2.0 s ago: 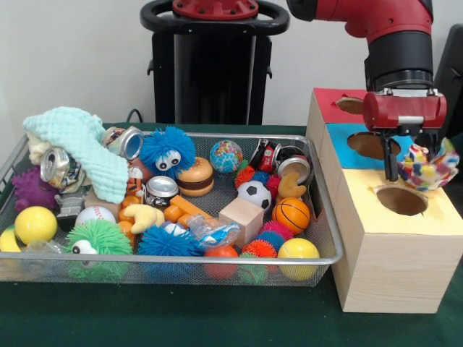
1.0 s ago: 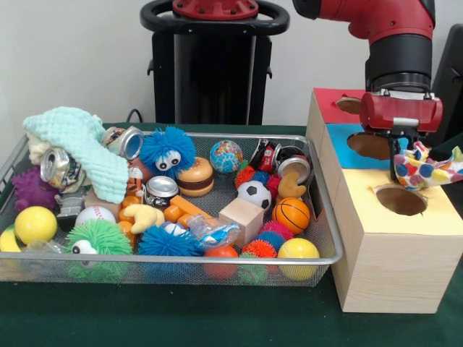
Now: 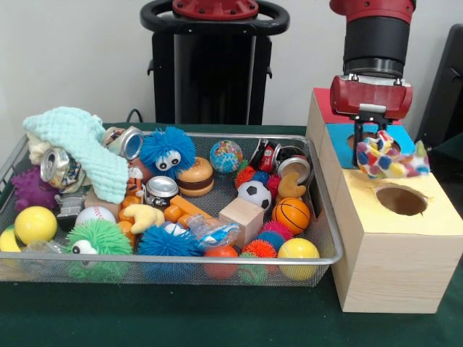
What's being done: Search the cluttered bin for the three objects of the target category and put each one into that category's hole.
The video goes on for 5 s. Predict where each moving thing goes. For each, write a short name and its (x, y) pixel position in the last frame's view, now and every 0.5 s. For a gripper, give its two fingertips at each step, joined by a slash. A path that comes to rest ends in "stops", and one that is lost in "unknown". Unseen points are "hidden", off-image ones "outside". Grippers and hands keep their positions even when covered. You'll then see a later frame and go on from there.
multicolored polka-dot sock: (389, 159) (390, 173) (391, 184) stops
gripper: (366, 165)/(360, 164) (380, 161)/(352, 157) (379, 161)/(351, 157) (374, 158)/(346, 154) (371, 139)/(343, 136) (359, 128)/(359, 128) (357, 127)/(357, 127) (351, 126)/(351, 126) (347, 124)/(347, 124) (352, 134)/(352, 134) (364, 141)/(364, 141)

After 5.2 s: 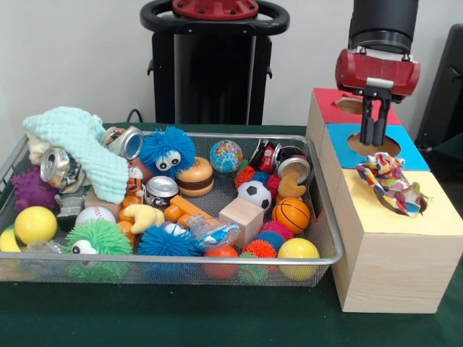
multicolored polka-dot sock: (391, 184) (391, 184) (391, 184) (380, 184) (383, 185) (394, 186) (399, 189) stops
gripper: (368, 142)/(368, 142) (382, 137)/(382, 137) (383, 145)/(383, 145) (358, 168)/(358, 168) (357, 187)/(357, 187) (384, 198)/(384, 198) (400, 201)/(400, 201) (402, 205)/(402, 205) (404, 206)/(404, 206) (405, 206)/(405, 206) (415, 198)/(415, 198)

